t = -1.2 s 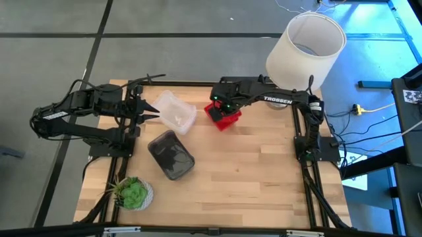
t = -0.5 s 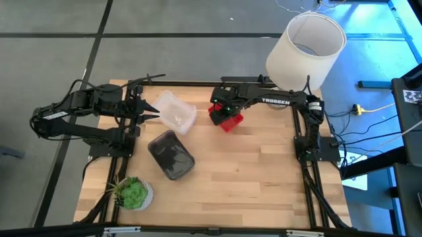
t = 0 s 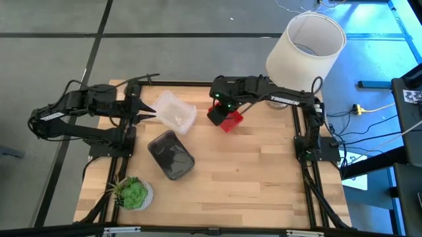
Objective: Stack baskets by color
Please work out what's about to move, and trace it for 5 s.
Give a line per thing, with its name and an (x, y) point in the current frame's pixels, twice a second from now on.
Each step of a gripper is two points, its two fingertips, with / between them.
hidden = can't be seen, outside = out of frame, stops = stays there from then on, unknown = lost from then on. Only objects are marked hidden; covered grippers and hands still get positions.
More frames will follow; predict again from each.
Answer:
robot's left gripper: (157, 112)/(157, 115) (147, 111)/(147, 114) (135, 112)/(135, 112) (119, 108)/(119, 108) (115, 110)/(115, 110) (128, 111)/(128, 111) (155, 118)/(155, 118) (167, 123)/(167, 123) (167, 120)/(167, 120) stops
robot's right gripper: (218, 112)/(221, 109) (233, 104)/(234, 103) (259, 96)/(259, 96) (271, 109)/(271, 108) (285, 122)/(285, 122) (291, 123)/(291, 123) (280, 129)/(280, 129) (268, 138)/(268, 138) (265, 141)/(265, 141) stops

